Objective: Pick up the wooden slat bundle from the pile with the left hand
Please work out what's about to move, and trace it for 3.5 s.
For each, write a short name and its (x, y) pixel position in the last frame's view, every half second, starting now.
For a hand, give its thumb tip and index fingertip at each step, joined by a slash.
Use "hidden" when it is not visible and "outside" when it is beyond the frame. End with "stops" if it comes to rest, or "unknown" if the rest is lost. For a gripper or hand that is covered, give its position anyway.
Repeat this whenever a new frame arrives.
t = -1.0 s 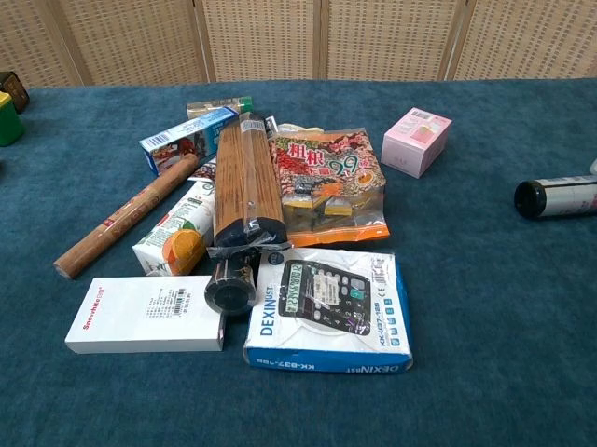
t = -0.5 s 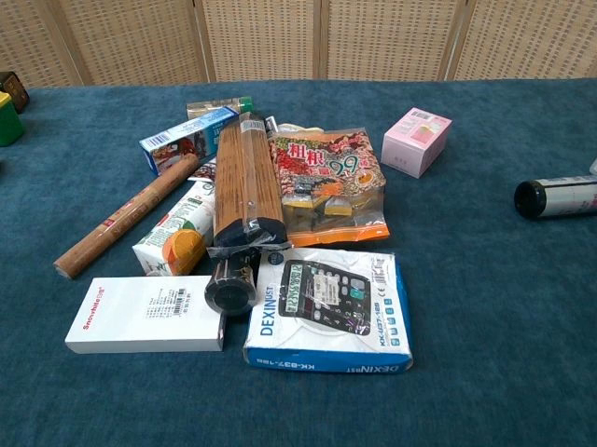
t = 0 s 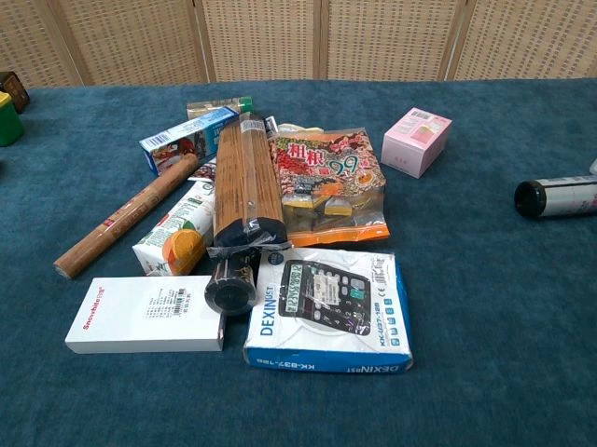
wooden slat bundle: (248, 185) (248, 185) (248, 185) (248, 185) (256, 188) (231, 157) (197, 82) (171, 33)
orange snack bag: (326, 187) (326, 187) (326, 187) (326, 187) (342, 186) stops
wooden rolling pin: (127, 217) (127, 217) (127, 217) (127, 217) (127, 217) (125, 220) (122, 226) (123, 230)
left robot hand: outside (24, 219)/(94, 117) (149, 210)/(216, 123) (194, 231)/(262, 155) (229, 218)/(276, 174) (213, 190)/(246, 141) (198, 158)/(227, 87) outside

